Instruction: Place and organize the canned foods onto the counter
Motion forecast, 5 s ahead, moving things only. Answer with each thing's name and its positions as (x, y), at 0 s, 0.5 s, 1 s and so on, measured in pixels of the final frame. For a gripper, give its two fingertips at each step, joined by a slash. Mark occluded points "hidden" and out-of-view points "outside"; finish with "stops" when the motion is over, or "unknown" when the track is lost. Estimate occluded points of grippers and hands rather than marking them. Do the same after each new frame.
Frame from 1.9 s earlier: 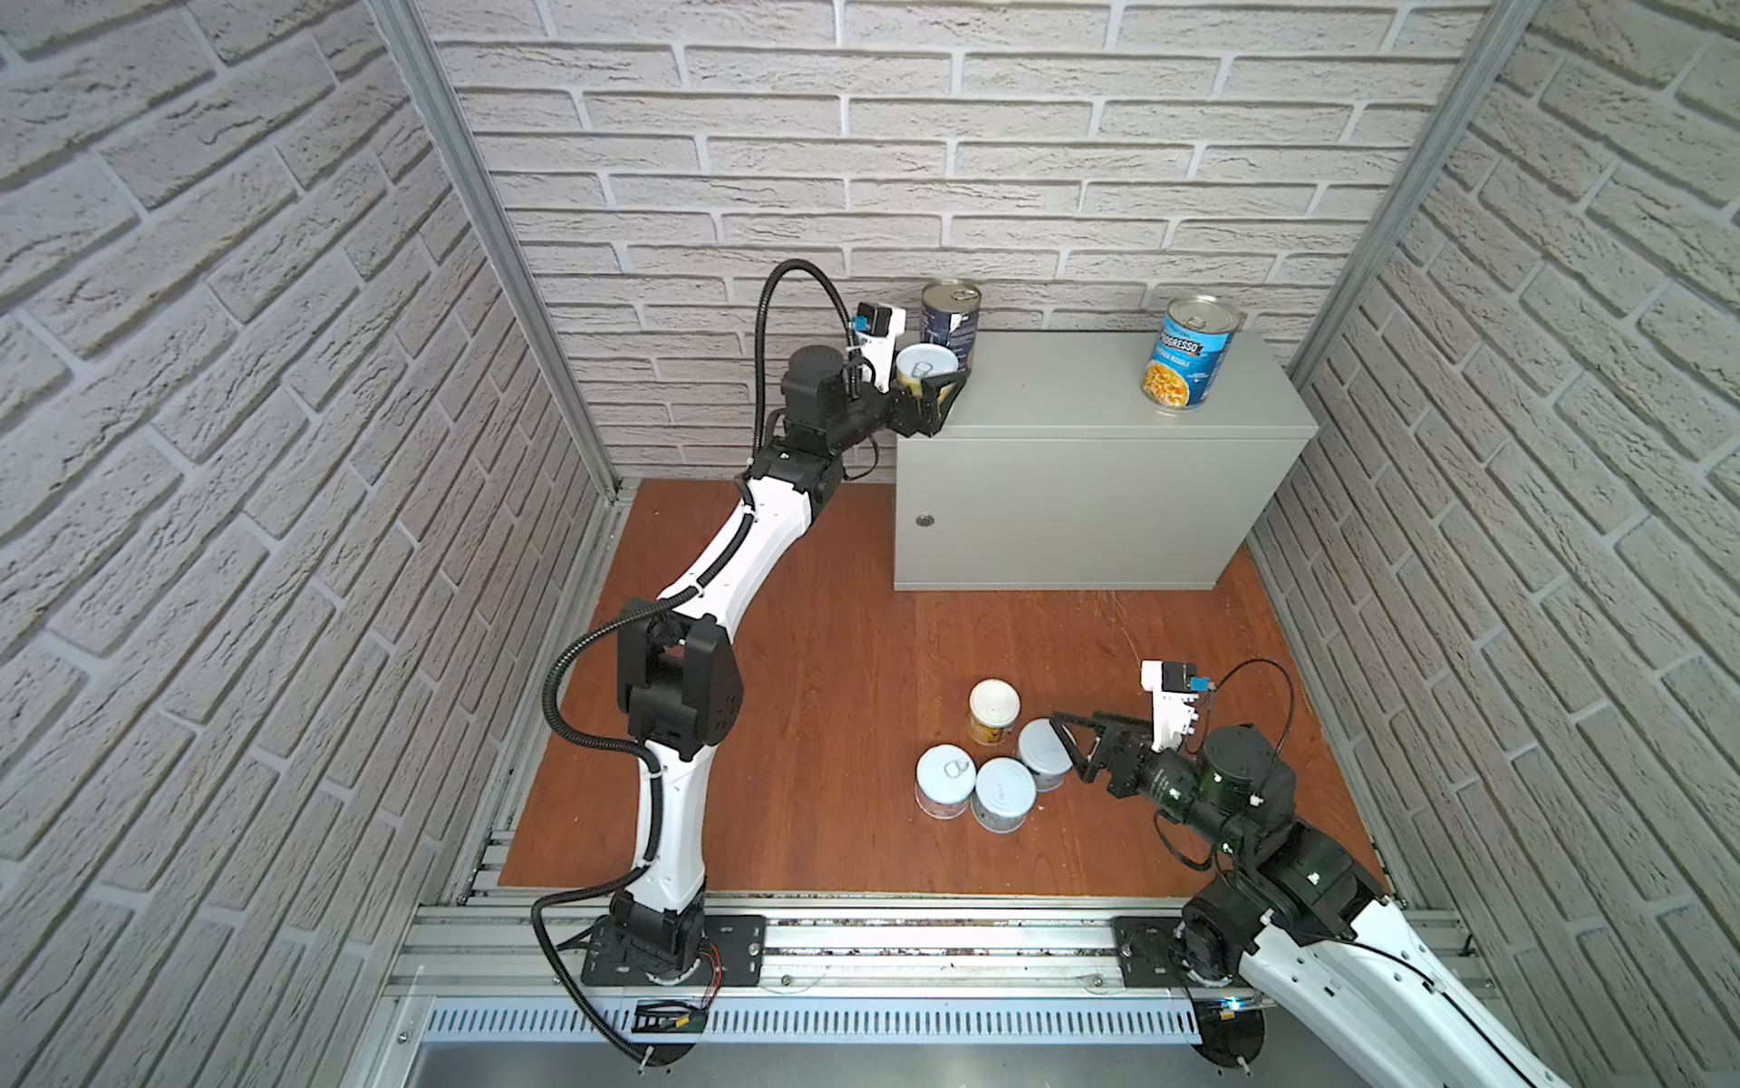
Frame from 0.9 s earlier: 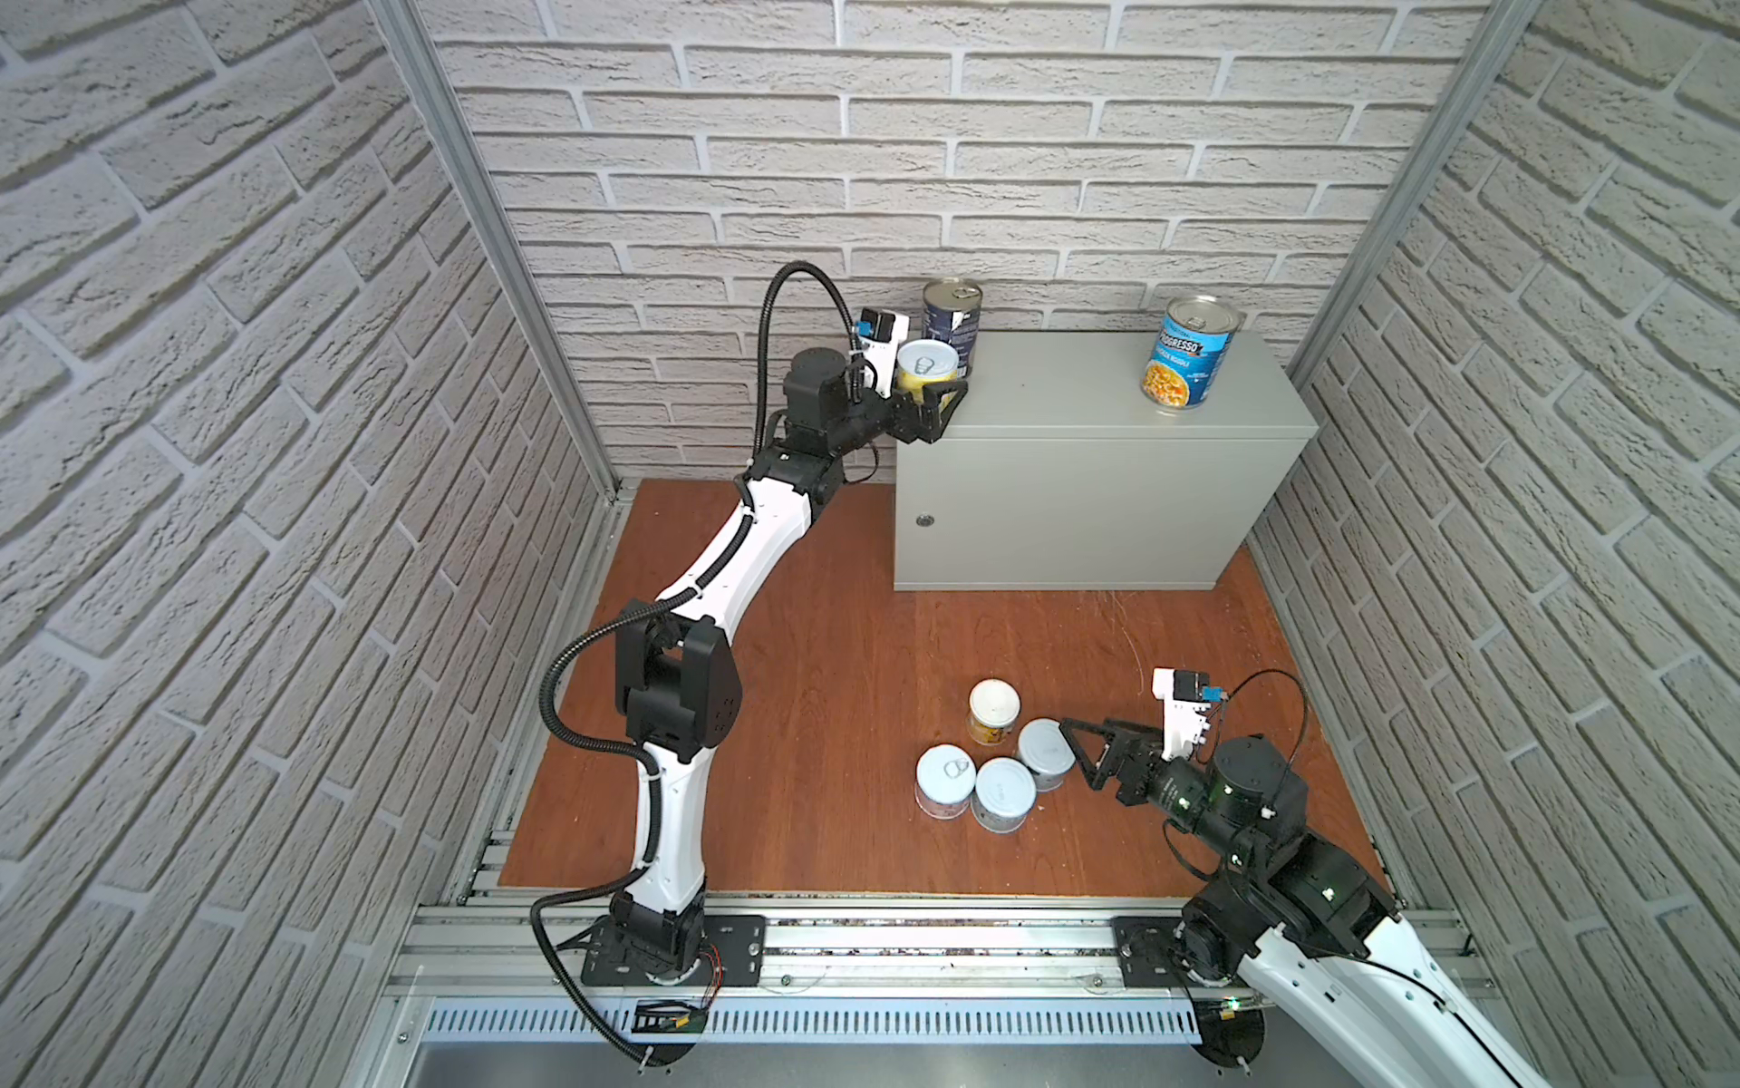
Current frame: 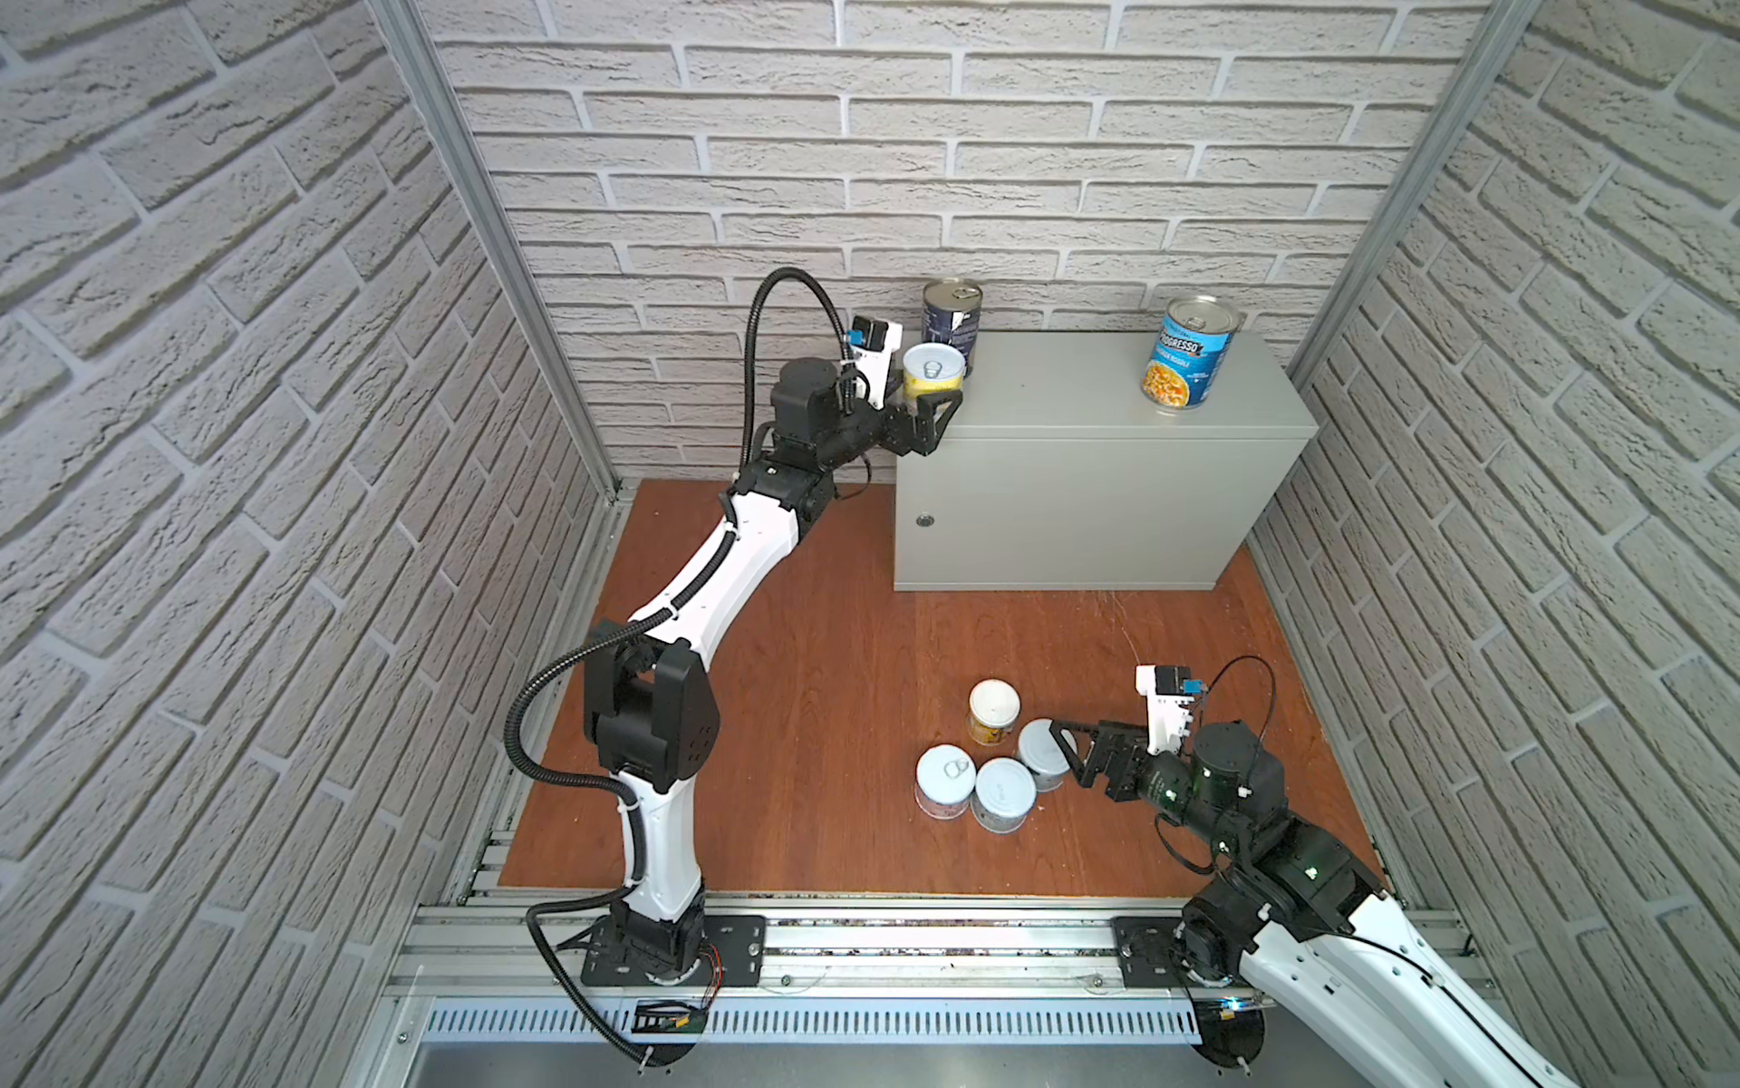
robot's left gripper: (912, 375)/(965, 398) (910, 382)/(966, 408) (882, 405)/(943, 429) (850, 426)/(923, 449) (815, 498)/(888, 515) (869, 581)/(935, 607) (910, 650)/(968, 675) (947, 676)/(1001, 705) (977, 683)/(1029, 726) (963, 683)/(1011, 720) (967, 684)/(1008, 713)
robot's right gripper: (1051, 728)/(1096, 727) (1050, 728)/(1095, 728) (1054, 731)/(1102, 731) (1046, 719)/(1104, 716) (1015, 703)/(1072, 698) (1044, 707)/(1102, 698) (1077, 722)/(1137, 713) stops

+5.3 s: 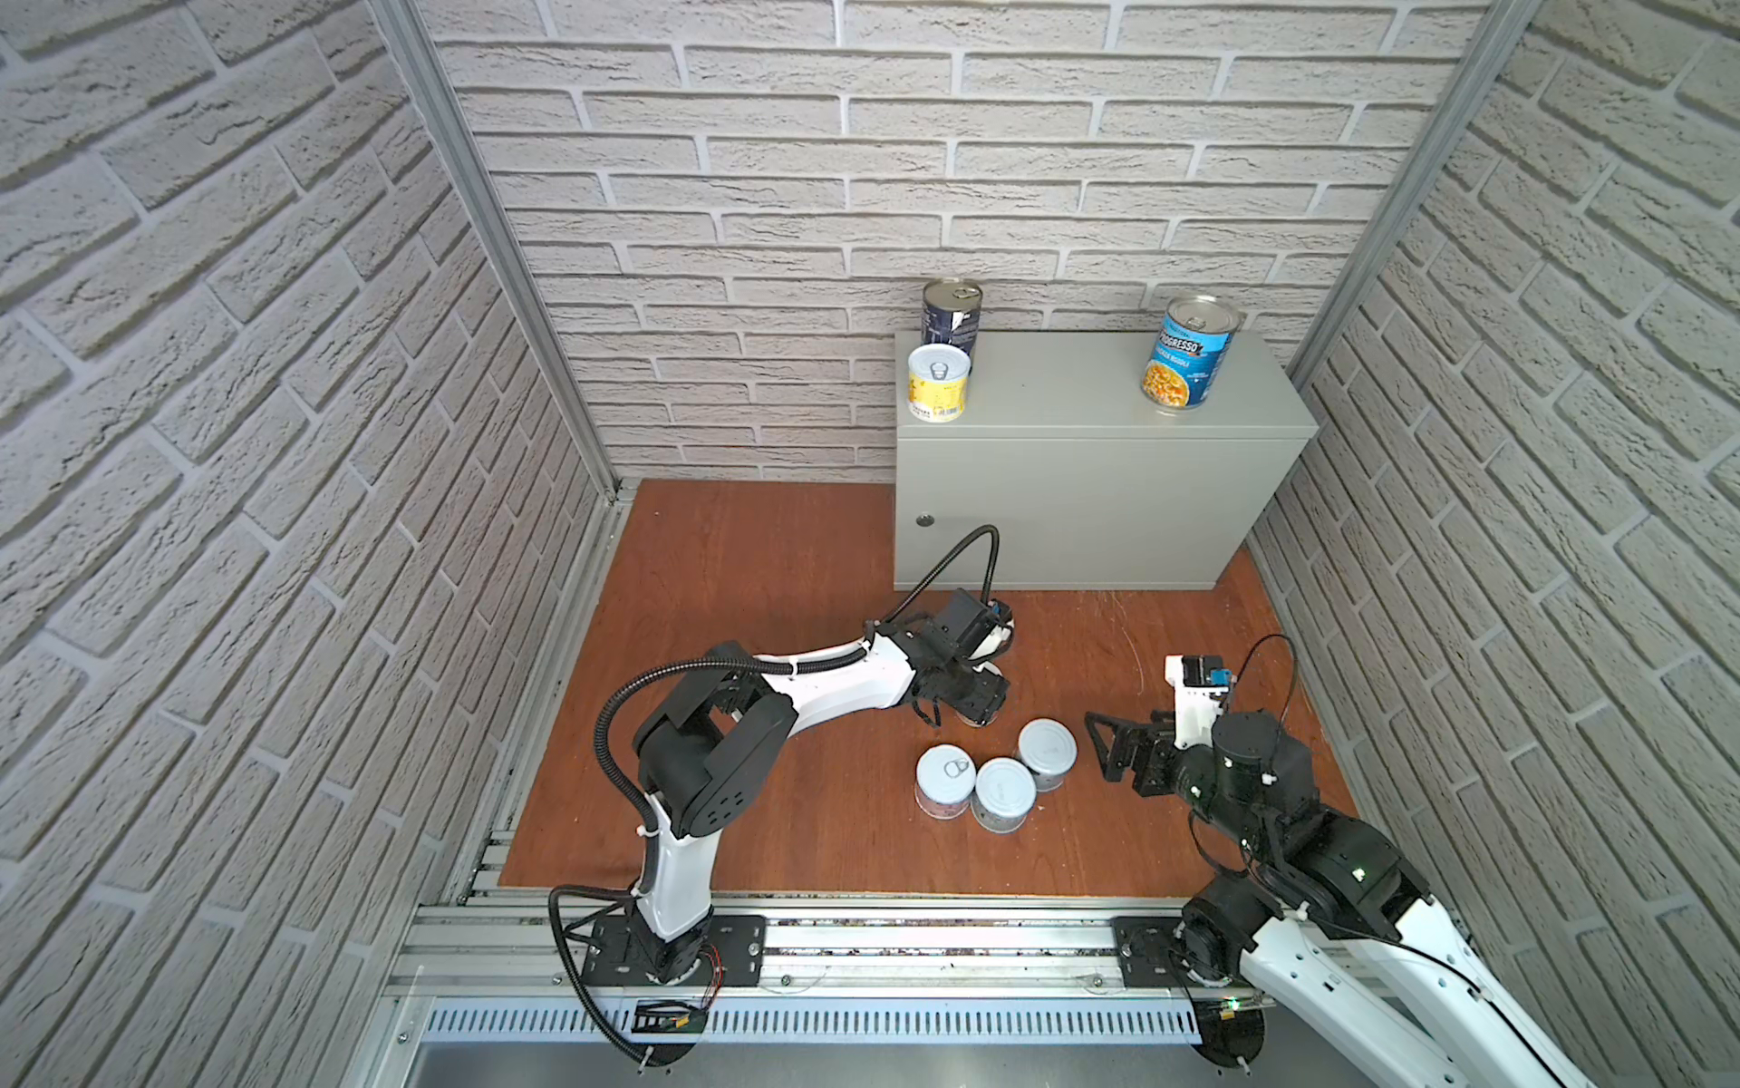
orange can with white lid: (979, 696) (956, 679) (947, 660) (964, 648) (984, 659) (1004, 669) (1012, 669) (1017, 672) (1024, 671) stops
robot's left gripper: (965, 678)/(1002, 702) (939, 661)/(978, 676) (927, 646)/(966, 653) (941, 635)/(979, 641) (957, 645)/(994, 652) (990, 663)/(1022, 671) (1004, 666)/(1034, 675) (1007, 670)/(1037, 678) (1010, 672)/(1041, 678) (1000, 668)/(1042, 671) (967, 645)/(1011, 643)
robot's right gripper: (1086, 719)/(1149, 716) (1059, 722)/(1120, 711) (1015, 715)/(1069, 685) (984, 728)/(1032, 680) (980, 713)/(1030, 663) (985, 696)/(1039, 649) (992, 692)/(1048, 644) (990, 693)/(1039, 651) (993, 691)/(1033, 656) (1005, 687)/(1047, 656) (1011, 687)/(1055, 660)

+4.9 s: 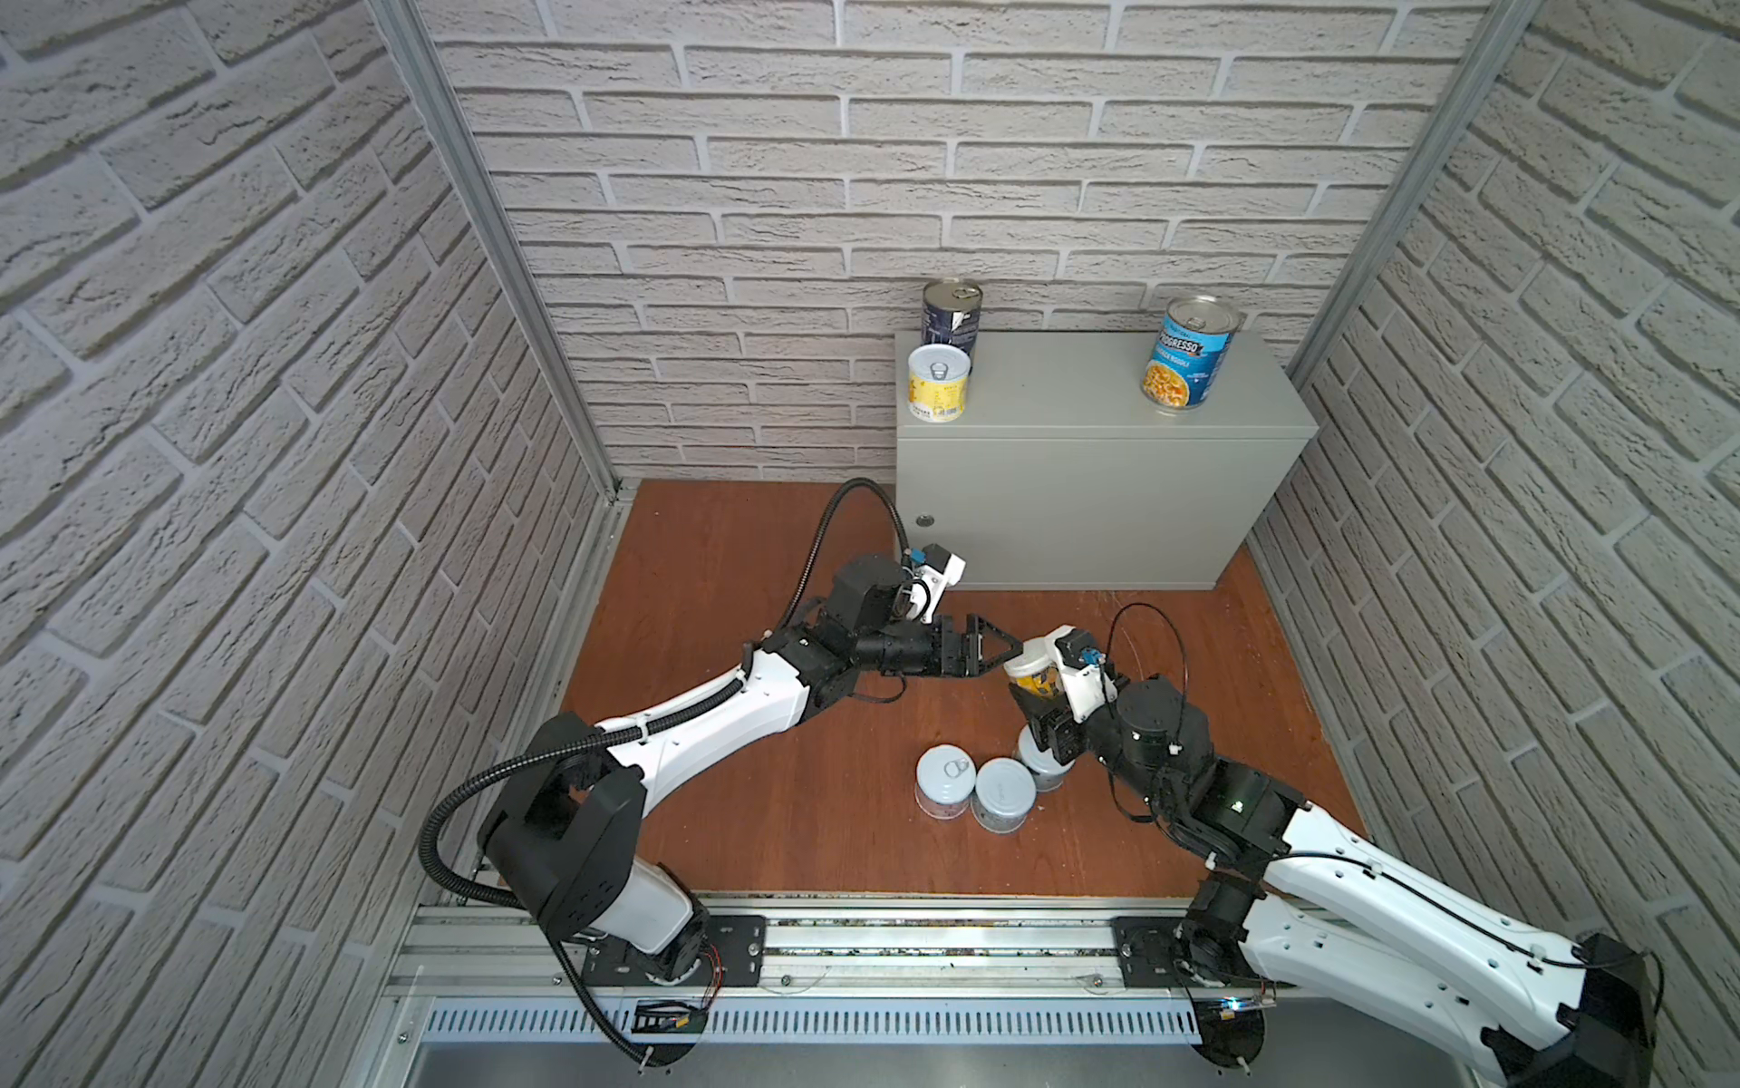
orange can with white lid: (1036, 672) (1031, 627) (1026, 554) (1041, 463) (1047, 391) (1020, 382) (1028, 367) (1039, 367) stops
robot's left gripper: (978, 651)/(1020, 650) (924, 635)/(973, 634) (892, 643)/(944, 647) (870, 652)/(925, 659) (862, 655)/(918, 663) (843, 664)/(903, 674) (841, 658)/(903, 669) (838, 657)/(901, 667) (843, 662)/(905, 672) (855, 668)/(917, 688) (878, 694)/(939, 731)
robot's right gripper: (1012, 687)/(1055, 659) (1016, 672)/(1061, 650) (996, 557)/(1047, 537) (1023, 455)/(1076, 442) (1019, 392)/(1071, 383) (997, 383)/(1046, 376) (1012, 357)/(1063, 355) (1017, 355)/(1086, 355) (1041, 361)/(1115, 358) (1075, 426)/(1150, 422) (1103, 583)/(1173, 574)

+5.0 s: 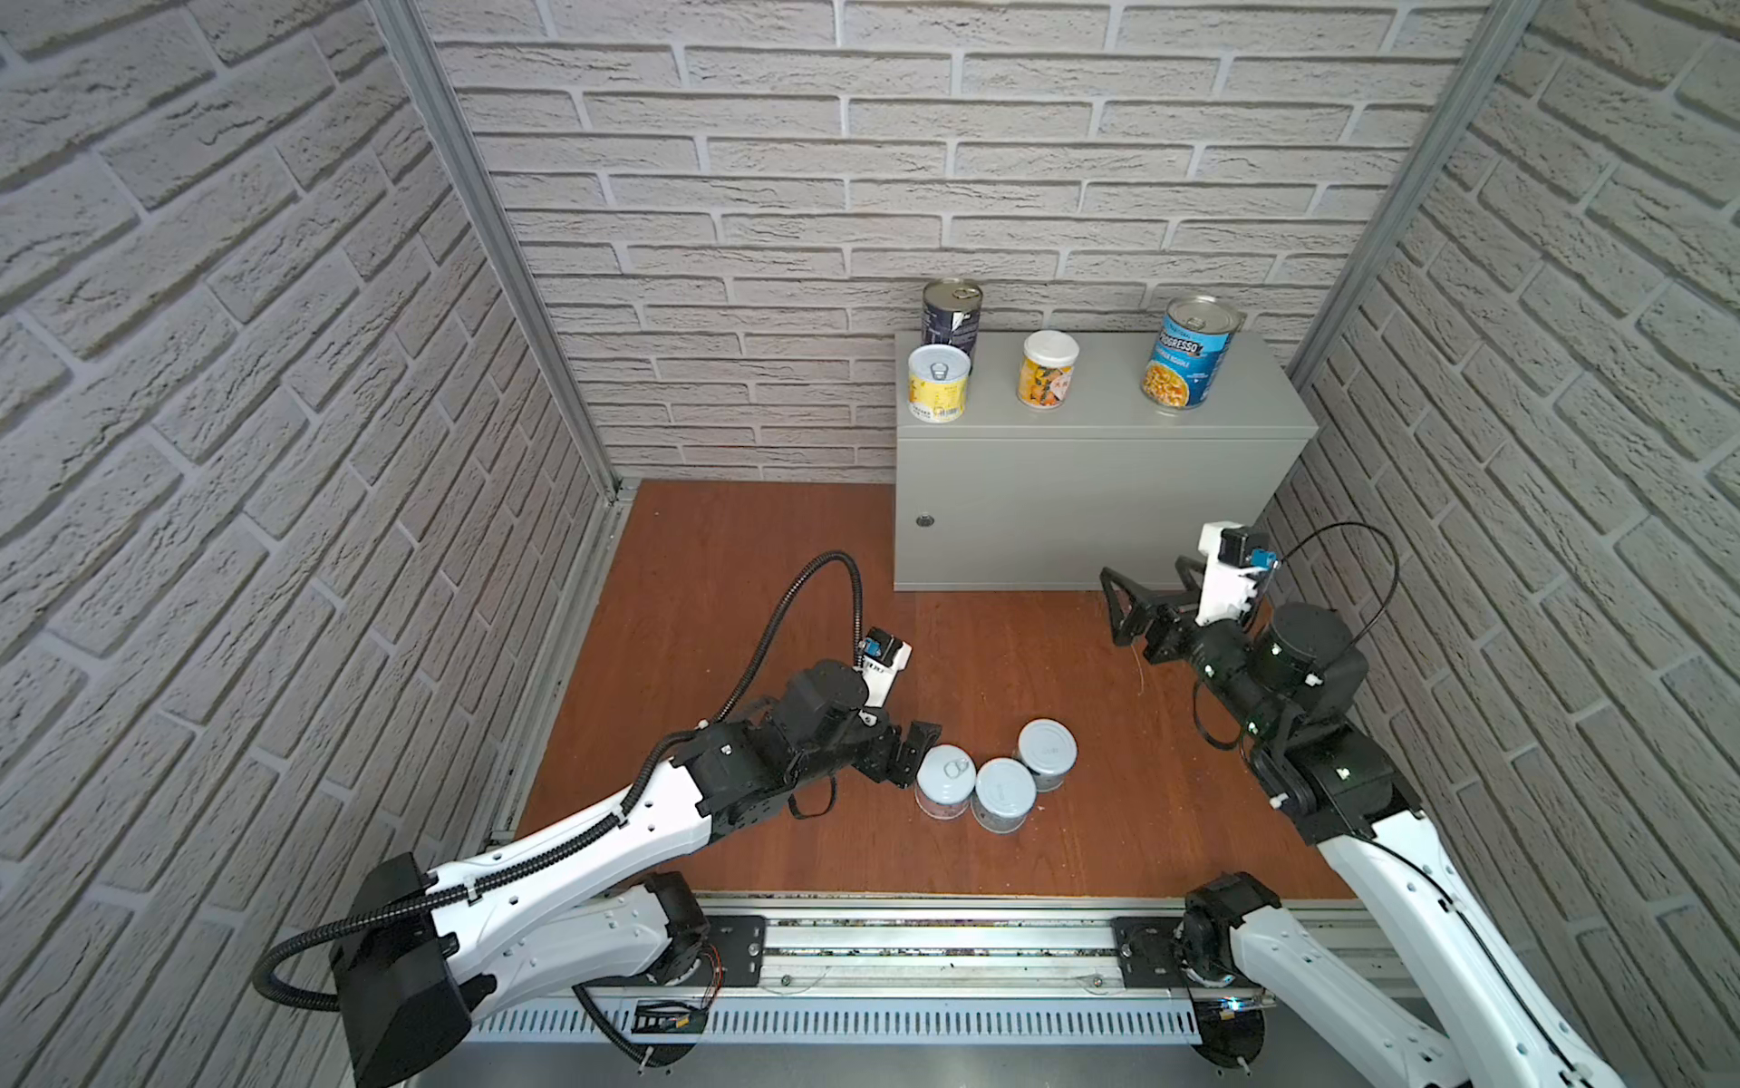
short pink can: (943, 781) (943, 781) (943, 781) (943, 781) (943, 781) (943, 781) (943, 781) (943, 776) (941, 760) (936, 728) (922, 699)
robot's left gripper: (878, 694)/(938, 731) (903, 691)/(962, 732) (910, 712)/(965, 756) (912, 734)/(964, 780) (913, 745)/(965, 790) (922, 749)/(973, 796) (920, 757)/(971, 803) (926, 756)/(969, 792) (922, 738)/(965, 767) (917, 712)/(961, 733) (902, 683)/(945, 694)
robot's right gripper: (1104, 572)/(1174, 562) (1074, 676)/(1134, 673) (1052, 686)/(1106, 687) (1056, 670)/(1111, 674) (1048, 658)/(1101, 665) (1055, 654)/(1106, 657) (1057, 653)/(1108, 655) (1058, 654)/(1109, 657) (1071, 655)/(1123, 660) (1063, 663)/(1115, 671) (1044, 682)/(1092, 681)

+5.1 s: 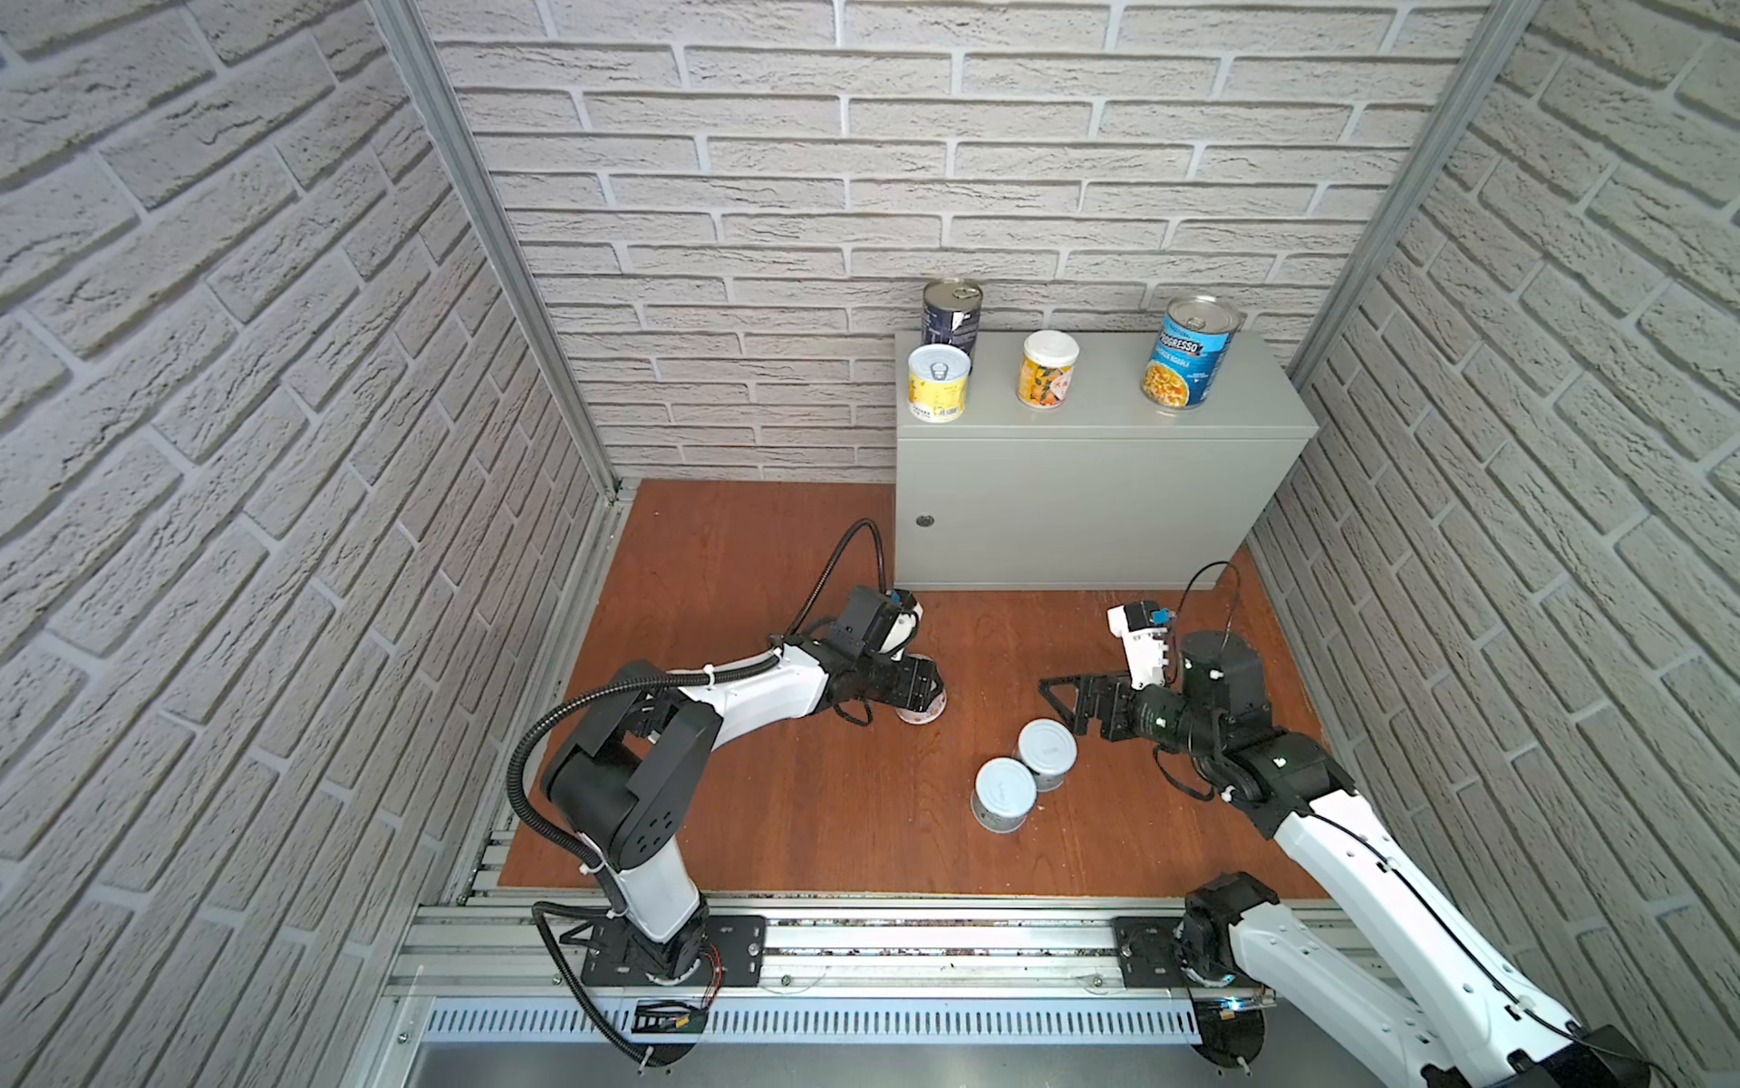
short pink can: (919, 694) (892, 691) (897, 669) (917, 642) (940, 645) (957, 641) (965, 639) (971, 636) stops
robot's left gripper: (896, 678)/(939, 687) (871, 677)/(915, 683) (873, 654)/(919, 658) (889, 626)/(935, 630) (918, 633)/(962, 641) (930, 633)/(974, 642) (940, 635)/(981, 642) (947, 632)/(987, 638) stops
robot's right gripper: (1040, 687)/(1088, 682) (1009, 719)/(1062, 697) (971, 713)/(1022, 680) (955, 705)/(1003, 667) (941, 688)/(990, 645) (937, 675)/(986, 634) (937, 668)/(984, 626) (937, 665)/(984, 626) (938, 660)/(982, 624) (936, 656)/(980, 622) (930, 647)/(974, 615)

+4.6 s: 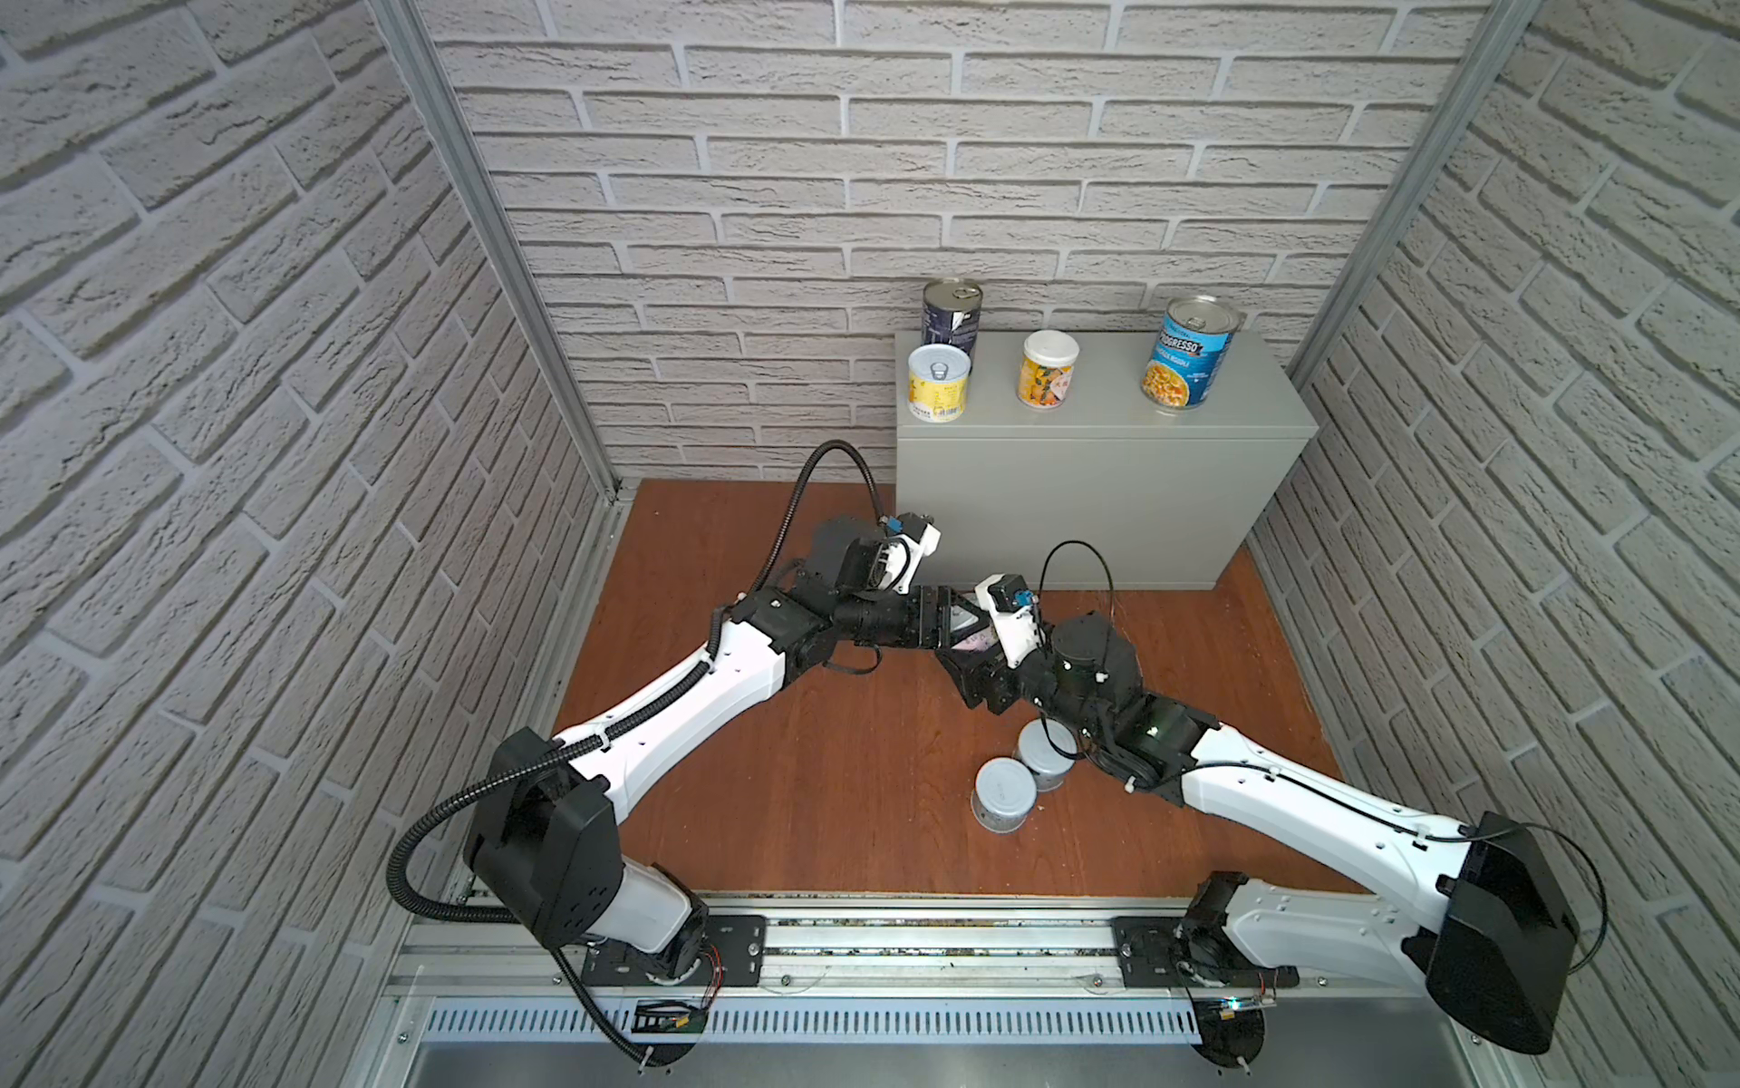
short pink can: (971, 626) (971, 626) (971, 627) (973, 631) (978, 638) (991, 640) (1011, 612) (1024, 557) (1055, 465) (1055, 415) (1049, 398)
robot's left gripper: (952, 625)/(989, 623) (954, 631)/(991, 628) (953, 629)/(999, 624) (948, 626)/(993, 621) (914, 610)/(960, 605) (886, 597)/(937, 594) (857, 590)/(915, 593) (845, 604)/(904, 609) (840, 617)/(899, 624) (836, 625)/(896, 633) (838, 631)/(898, 638)
robot's right gripper: (935, 651)/(980, 617) (931, 647)/(974, 615) (935, 645)/(979, 617) (938, 642)/(983, 616) (950, 651)/(996, 627) (967, 652)/(1015, 631) (983, 620)/(1036, 602) (995, 566)/(1053, 545) (1020, 466)/(1081, 447) (1021, 410)/(1081, 395) (1021, 400)/(1079, 388)

